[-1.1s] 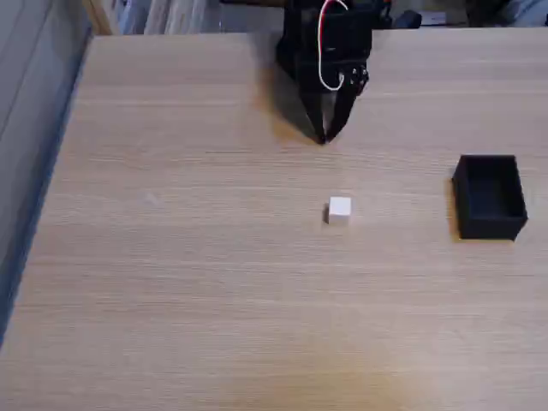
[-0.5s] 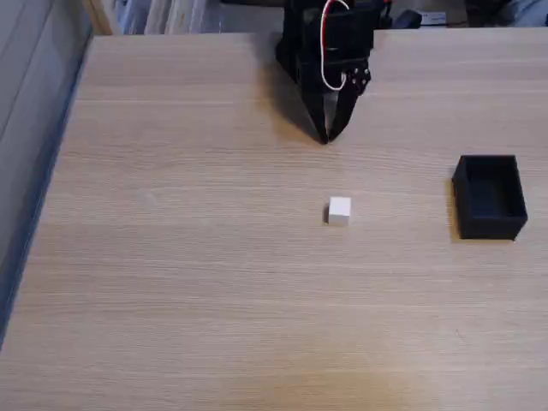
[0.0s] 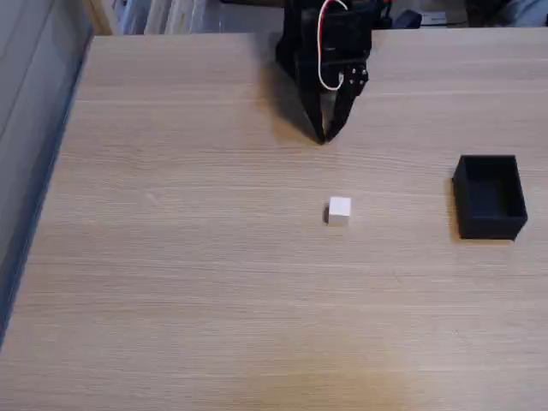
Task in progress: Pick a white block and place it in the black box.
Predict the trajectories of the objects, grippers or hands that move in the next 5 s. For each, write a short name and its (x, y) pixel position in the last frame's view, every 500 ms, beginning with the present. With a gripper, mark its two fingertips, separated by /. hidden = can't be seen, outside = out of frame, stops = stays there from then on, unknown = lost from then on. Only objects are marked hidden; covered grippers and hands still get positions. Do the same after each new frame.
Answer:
white block: (339, 211) (339, 211) (339, 211) (339, 211) (339, 211) (339, 211) (366, 194) (410, 166) (454, 138) (469, 148) (477, 167)
gripper: (327, 142)/(327, 142) (316, 142)/(316, 142) (314, 143)/(320, 143) (334, 155)/(366, 153) (324, 191)/(363, 191) (325, 211)/(364, 212) (325, 221)/(349, 222) (343, 209)/(358, 209) (437, 154)/(452, 148) (509, 165)/(522, 157) (508, 182)/(539, 165)

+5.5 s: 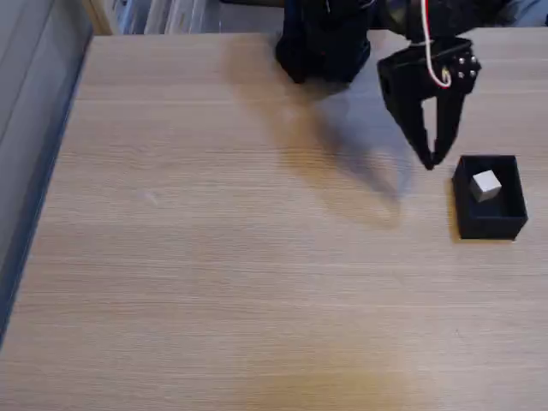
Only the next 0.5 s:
gripper: (446, 171)/(446, 171) (336, 148)/(336, 148)

